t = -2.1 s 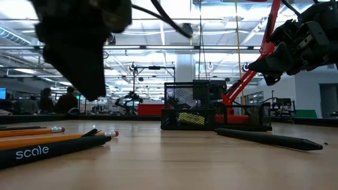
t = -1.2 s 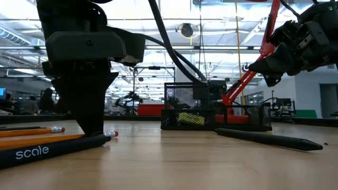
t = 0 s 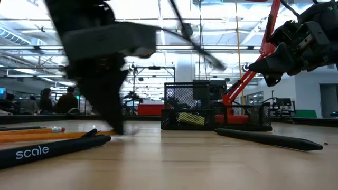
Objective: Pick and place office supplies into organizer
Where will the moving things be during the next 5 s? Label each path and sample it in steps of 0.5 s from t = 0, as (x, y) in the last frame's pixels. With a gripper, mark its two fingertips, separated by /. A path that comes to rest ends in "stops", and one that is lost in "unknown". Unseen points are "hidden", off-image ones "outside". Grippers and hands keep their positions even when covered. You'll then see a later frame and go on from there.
yellow pencil: (64, 136) (117, 101) (160, 57) (197, 40) (203, 118) (177, 139) (176, 141) (176, 143) (176, 144) (175, 143) (174, 141)
robot's left gripper: (128, 133)/(129, 133) (184, 84)/(185, 84) (208, 13)/(209, 12) outside (223, 32)/(223, 31) (223, 33)/(224, 33) (211, 58)/(211, 58) (183, 62)/(181, 61) (192, 133)/(182, 136) (176, 189)/outside outside

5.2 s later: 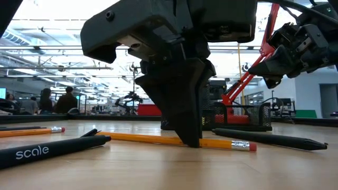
yellow pencil: (173, 141) (203, 71) (209, 51) (220, 50) (214, 72) (206, 83) (212, 67) (229, 105) (241, 131) stops
black mesh organizer: (210, 111) (210, 111) (210, 111) (210, 111) (212, 111) (216, 111) stops
robot's left gripper: (183, 188)/(182, 189) (221, 66)/(221, 66) (232, 32)/(232, 31) (234, 38)/(234, 38) (227, 64)/(227, 64) (221, 76)/(221, 76) (224, 55)/(224, 55) (225, 51)/(225, 51) (220, 60)/(219, 59) (203, 93)/(203, 93) (185, 106)/(184, 106)
robot's right gripper: (250, 72)/(250, 72) (250, 72)/(250, 72) (251, 75)/(251, 75) (253, 80)/(253, 80) (253, 81)/(253, 81) (253, 81)/(253, 82) (254, 81)/(254, 81) (255, 76)/(255, 77) (255, 77)/(255, 77) (268, 74)/(268, 74) (269, 42)/(269, 42)

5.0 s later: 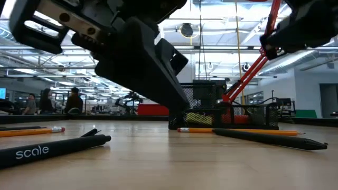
yellow pencil: (241, 131) (241, 131) (241, 131) (241, 131) (241, 131) (251, 132) (263, 134) (269, 136) stops
black pen: (270, 139) (270, 139) (270, 139) (270, 139) (270, 139) (270, 139) (267, 138) (262, 137) stops
black mesh organizer: (217, 111) (217, 111) (217, 111) (214, 111) (211, 111) (205, 111) (202, 111) stops
robot's left gripper: (185, 106)/(184, 106) (158, 145)/(157, 146) (161, 141)/(161, 141) (162, 140)/(161, 141) (162, 140)/(162, 140) (163, 139)/(163, 140) (171, 132)/(170, 132) (177, 126)/(177, 126) (152, 77)/(152, 77) (62, 88)/(62, 87) outside
robot's right gripper: (269, 42)/(269, 42) (249, 62)/(249, 62) (245, 62)/(245, 62) (263, 114)/(255, 113) (259, 147)/(254, 143) (262, 153)/(262, 153) (257, 114)/(257, 114) (261, 97)/(261, 97) (252, 95)/(252, 95) (244, 65)/(244, 65) (249, 67)/(249, 67)

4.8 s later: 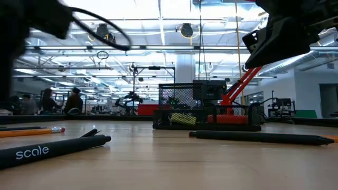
red-handled scissors: hidden hidden hidden hidden hidden hidden hidden (27, 94) (112, 36) (187, 13) (193, 28)
robot's left gripper: outside outside outside outside outside outside outside (51, 96)/(50, 97) (141, 20)/(141, 21) outside outside
robot's right gripper: (248, 65)/(248, 65) (249, 66)/(249, 66) (249, 66)/(249, 66) (247, 63)/(247, 63) (247, 63)/(247, 63) (247, 63)/(247, 63) (247, 63)/(247, 63) (247, 62)/(247, 62) (254, 37)/(254, 37) (274, 32)/(274, 32) (278, 30)/(278, 30)

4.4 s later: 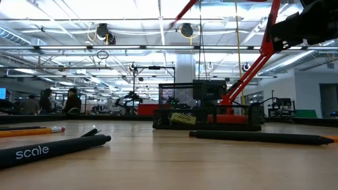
red-handled scissors: (186, 9) (192, 25) (199, 41) (205, 57) (204, 70) (197, 75) (193, 79) (191, 81) (199, 81) (196, 85) (195, 85)
robot's left gripper: outside outside (212, 4)/(213, 3) (217, 28)/(218, 28) (218, 44)/(218, 44) (209, 46)/(209, 46) (205, 56)/(205, 56) (204, 61)/(206, 59) (207, 55)/(211, 50) (206, 60)/(210, 57) (166, 21)/(167, 20)
robot's right gripper: (271, 29)/(271, 29) (278, 30)/(278, 30) (278, 32)/(278, 32) (278, 32)/(278, 32) (278, 32)/(278, 32) (278, 32)/(278, 32) (278, 32)/(278, 32) (278, 32)/(278, 32) (278, 32)/(278, 32) (278, 32)/(278, 32) (279, 38)/(279, 38)

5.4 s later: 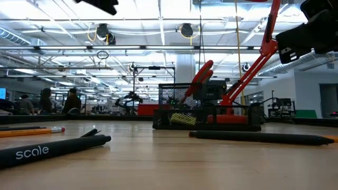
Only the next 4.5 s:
robot's left gripper: (118, 15)/(119, 7) (74, 121)/(73, 127) (68, 124)/(73, 129) (59, 125)/(60, 130) (52, 141)/(52, 146) (86, 141)/(87, 142) (85, 119)/(88, 122) (43, 115)/(44, 122) (52, 118)/(57, 123) (43, 135)/(49, 142)

